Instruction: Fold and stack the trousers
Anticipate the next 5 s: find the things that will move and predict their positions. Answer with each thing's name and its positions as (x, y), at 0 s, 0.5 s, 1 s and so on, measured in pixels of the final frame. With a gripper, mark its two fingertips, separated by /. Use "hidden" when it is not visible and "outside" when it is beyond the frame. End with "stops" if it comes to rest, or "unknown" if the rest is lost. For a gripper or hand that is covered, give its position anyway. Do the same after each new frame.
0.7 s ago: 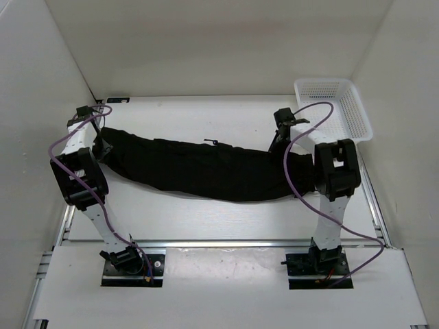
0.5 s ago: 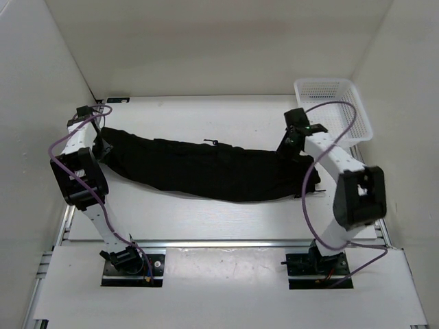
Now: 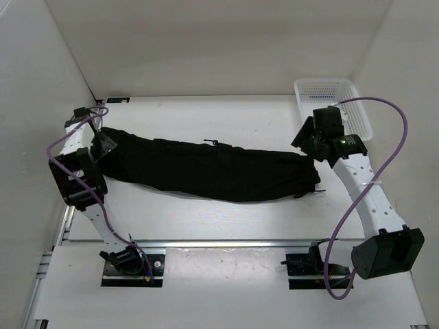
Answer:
black trousers: (206, 170) (206, 170) (209, 171) (219, 171) (226, 171) stops
robot's left gripper: (98, 172)/(113, 157) (92, 171)/(104, 157) (102, 167)/(102, 167) (119, 131)/(119, 131) (185, 172)/(202, 173) (129, 172)/(150, 163) (145, 174)/(152, 171) (159, 151)/(159, 151) (208, 136)/(227, 132) (187, 156)/(209, 153) (203, 170)/(206, 170)
robot's right gripper: (295, 143)/(309, 151) (299, 154)/(314, 162) (299, 154)/(314, 162) (303, 153)/(318, 162) (306, 159)/(320, 168) (308, 162)/(323, 171) stops

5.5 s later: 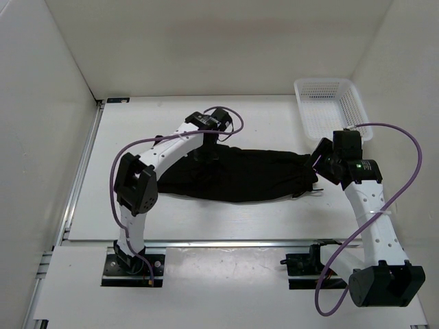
black trousers: (226, 171) (226, 171) (227, 171) (227, 171) (206, 164) (224, 166) (237, 168) (239, 168) (234, 170) (235, 166) (238, 169)
robot's left gripper: (205, 165)/(205, 165) (204, 158)/(226, 159) (139, 167)/(160, 160) (159, 170)/(160, 170) (147, 136)/(147, 136) (216, 135)/(216, 135) (250, 153)/(274, 152) (217, 140)/(220, 139) (209, 157)/(209, 157) (196, 153)/(204, 152) (187, 176)/(207, 176)
robot's right gripper: (308, 164)/(323, 173) (308, 164)/(324, 173) (308, 164)/(324, 173) (308, 163)/(324, 173) (308, 163)/(324, 172) (308, 164)/(324, 173) (317, 163)/(334, 173) (293, 164)/(293, 164) (269, 167)/(269, 167) (263, 147)/(271, 149) (254, 173)/(275, 176)

